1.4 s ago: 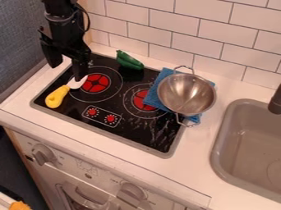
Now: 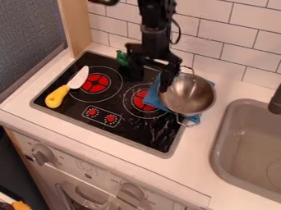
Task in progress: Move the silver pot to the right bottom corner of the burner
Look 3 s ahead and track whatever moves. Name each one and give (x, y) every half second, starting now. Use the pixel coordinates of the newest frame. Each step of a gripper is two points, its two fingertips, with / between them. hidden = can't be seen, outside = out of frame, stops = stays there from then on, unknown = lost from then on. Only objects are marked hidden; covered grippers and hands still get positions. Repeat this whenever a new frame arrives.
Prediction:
silver pot: (187, 95) (184, 95) (182, 95) (165, 103) (138, 116) (126, 126) (122, 129)
black robot gripper: (137, 80)/(163, 91) (143, 81)/(161, 89) (149, 83)/(158, 87) (136, 92)/(142, 93) (111, 106)/(117, 105) (98, 114)/(107, 113) (89, 97)/(115, 100)

